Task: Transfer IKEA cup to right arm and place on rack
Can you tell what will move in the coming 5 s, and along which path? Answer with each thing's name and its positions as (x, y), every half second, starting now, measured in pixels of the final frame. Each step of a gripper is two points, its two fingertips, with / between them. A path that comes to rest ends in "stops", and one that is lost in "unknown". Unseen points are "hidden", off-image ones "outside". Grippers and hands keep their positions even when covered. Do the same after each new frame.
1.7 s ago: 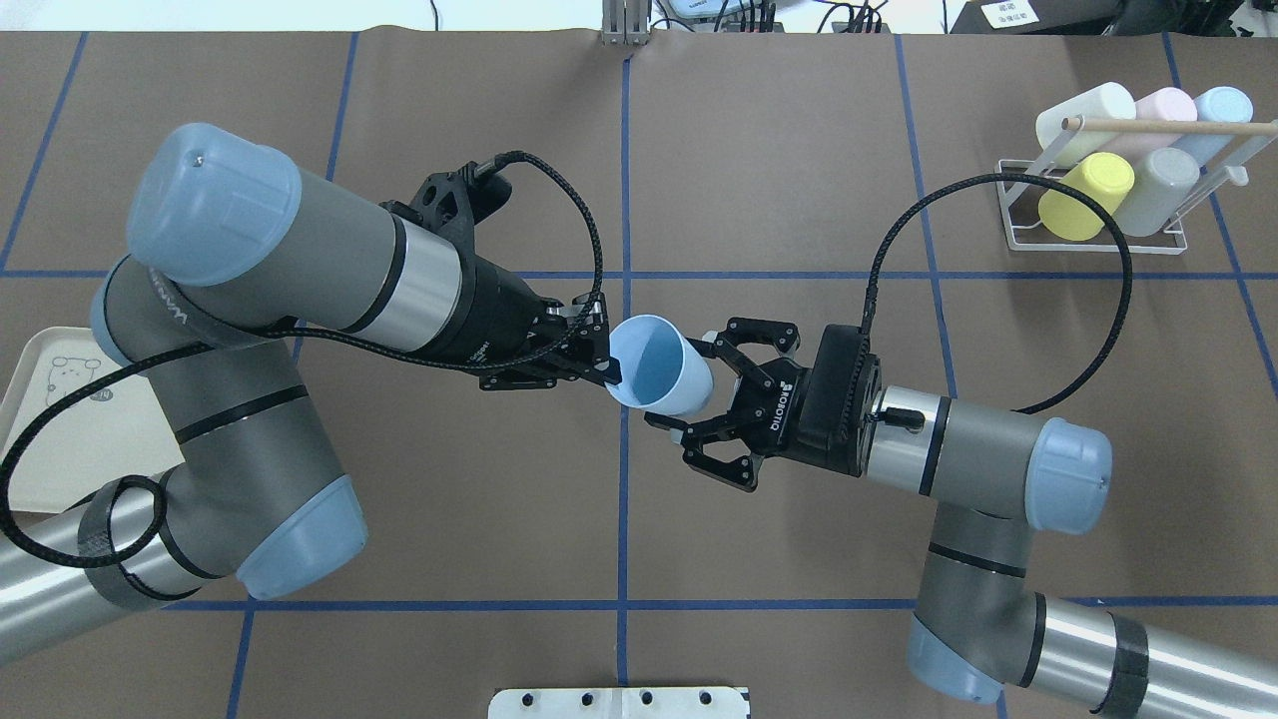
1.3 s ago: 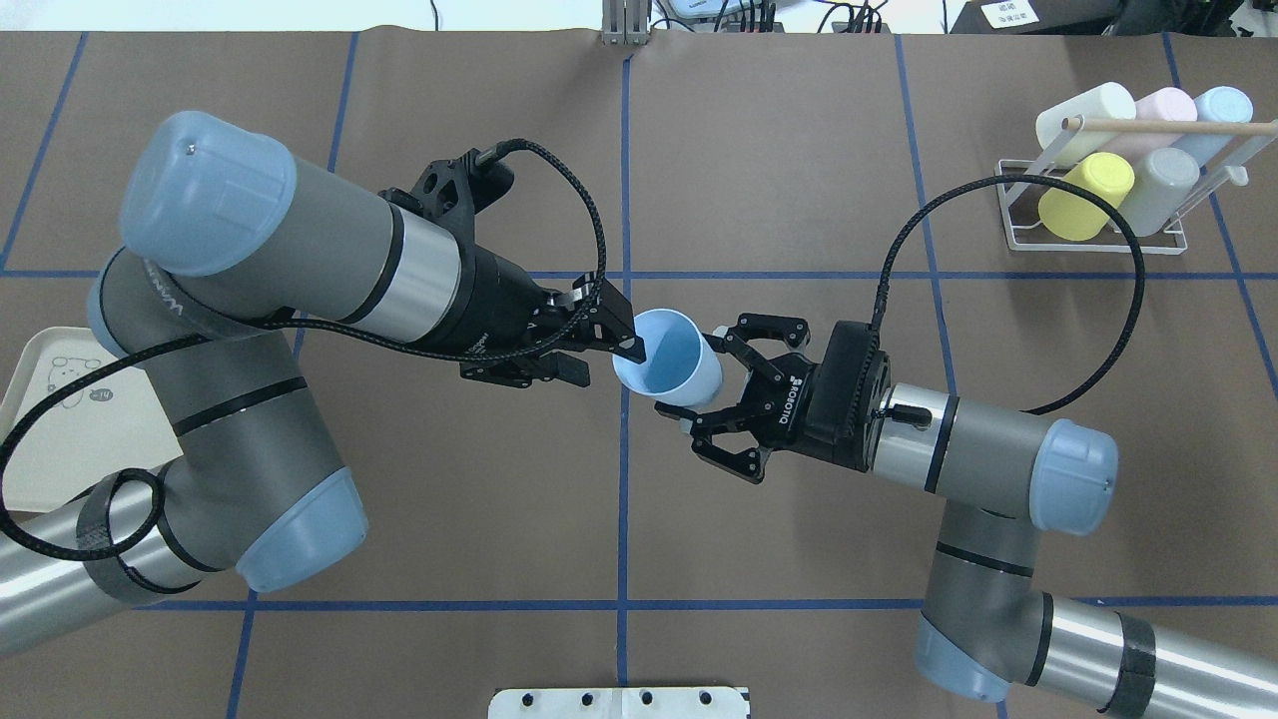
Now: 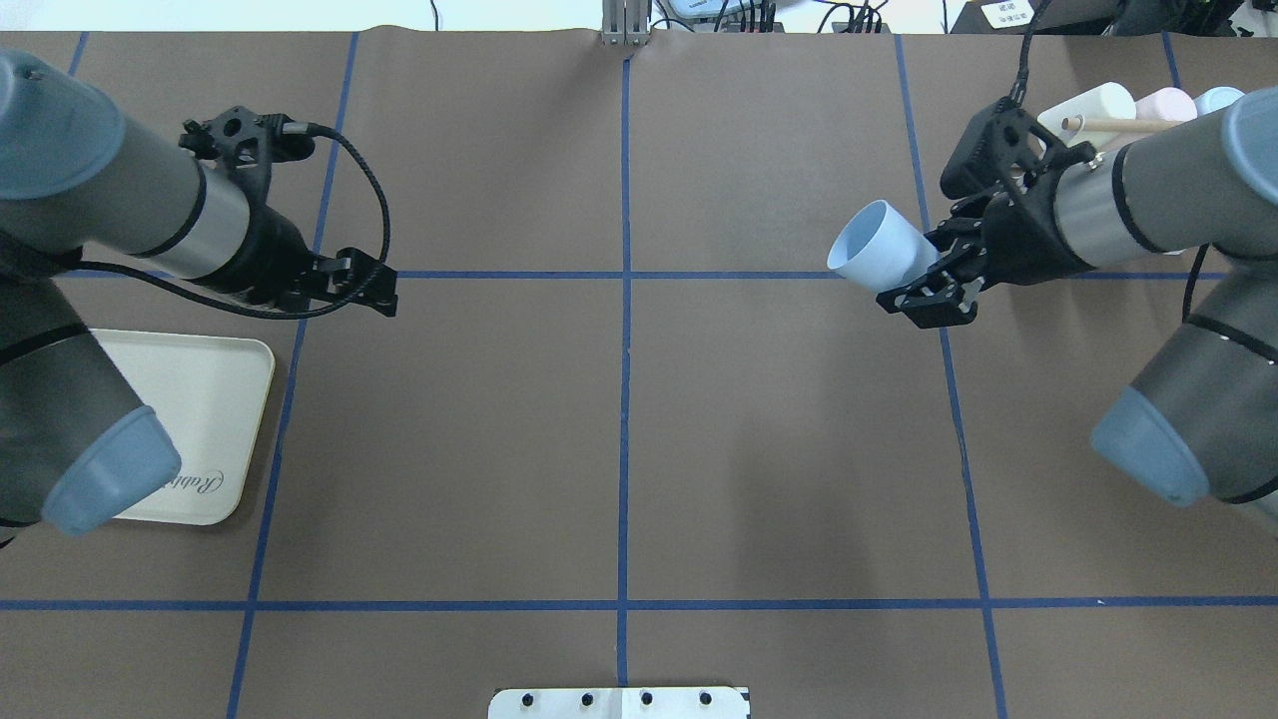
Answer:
light blue cup: (881, 248) (1043, 220) (1206, 192) hidden hidden hidden hidden hidden (1272, 148) (1270, 158) (1260, 164)
robot's left gripper: (311, 307)/(393, 305) (189, 295)/(271, 306) (94, 276)/(176, 299) stops
robot's right gripper: (881, 304)/(907, 255) (1010, 274)/(1035, 224) (1231, 235)/(1247, 174) outside outside outside outside outside outside outside outside

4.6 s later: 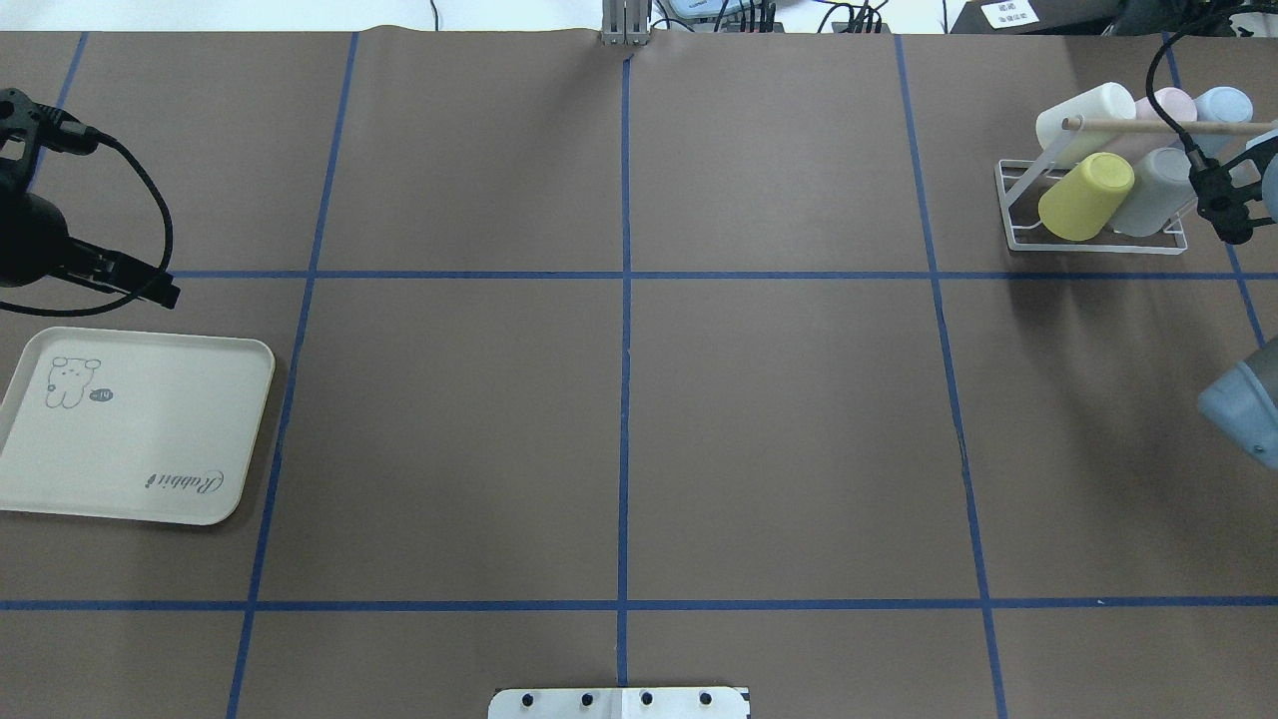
light blue cup: (1270, 160) (1259, 164) (1252, 168) (1244, 172) (1236, 177) (1229, 182) (1222, 186) stops
robot's left gripper: (86, 275)/(169, 297) (88, 276)/(171, 299) (89, 276)/(172, 299) (89, 276)/(172, 299) (89, 276)/(172, 299) (89, 276)/(172, 299) (89, 276)/(171, 298) (89, 275)/(171, 298) (89, 274)/(171, 297) (82, 276)/(165, 299) outside/(40, 307)
robot's right gripper: outside outside outside outside outside/(1273, 115) outside/(1256, 110) outside/(1247, 88) outside outside outside outside

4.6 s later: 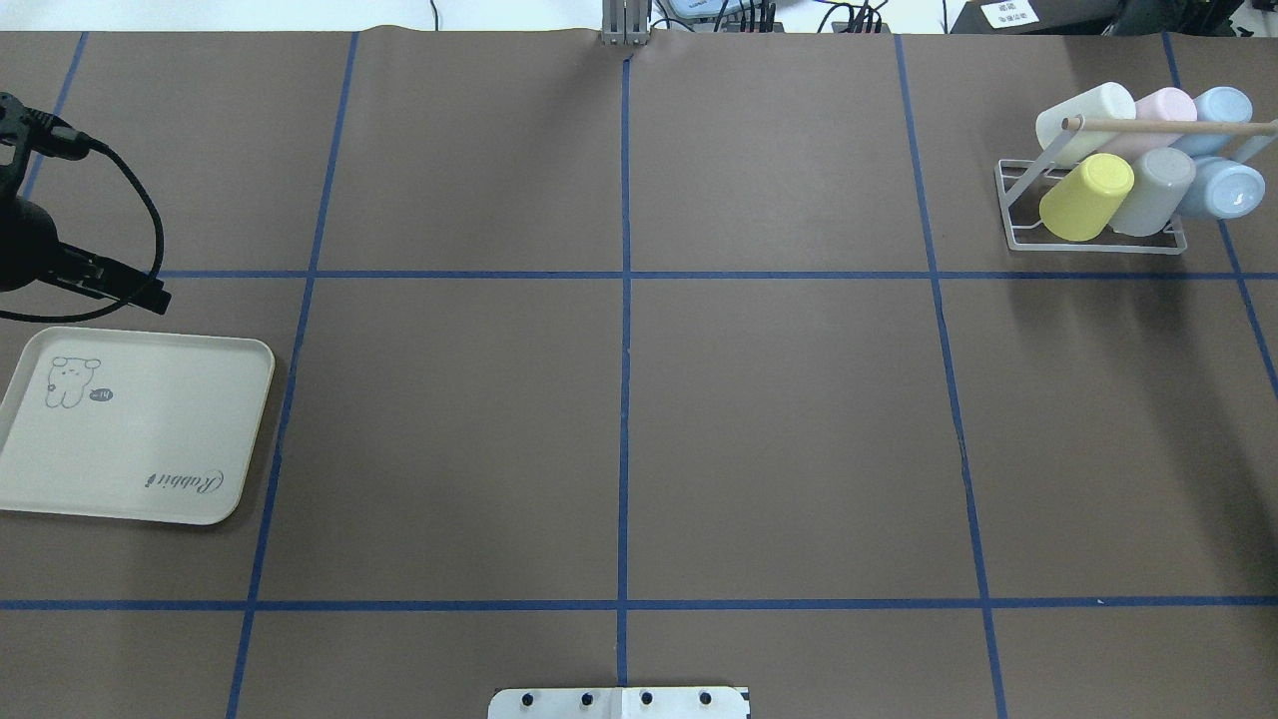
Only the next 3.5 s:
robot's left gripper: (74, 279)/(157, 304) outside outside outside outside outside outside outside

